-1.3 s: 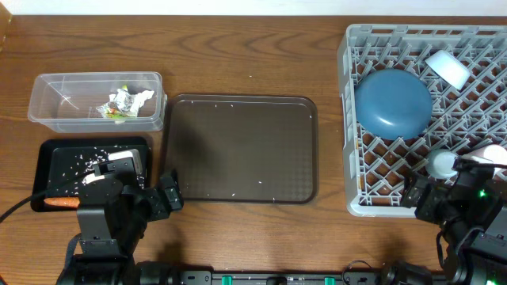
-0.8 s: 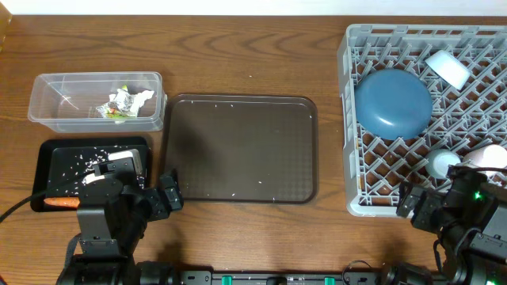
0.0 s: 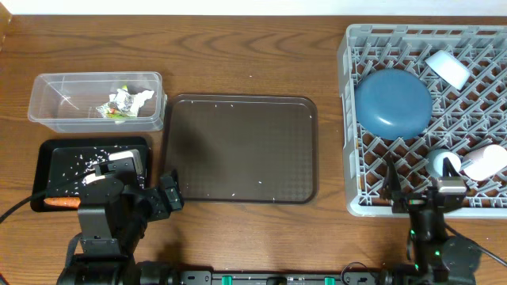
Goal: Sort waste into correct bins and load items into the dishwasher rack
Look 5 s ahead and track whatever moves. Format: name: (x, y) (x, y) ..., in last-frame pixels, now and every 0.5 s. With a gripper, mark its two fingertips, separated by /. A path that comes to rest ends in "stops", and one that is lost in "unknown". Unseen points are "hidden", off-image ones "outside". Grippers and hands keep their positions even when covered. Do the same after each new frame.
robot's left gripper: (132, 179)/(175, 172) (132, 179)/(175, 172) (132, 179)/(175, 172) (132, 179)/(175, 172) (131, 184)/(174, 181) (124, 163)/(168, 158) (131, 163)/(174, 161) stops
robot's right gripper: (389, 159)/(438, 157) (376, 163)/(420, 161) stops

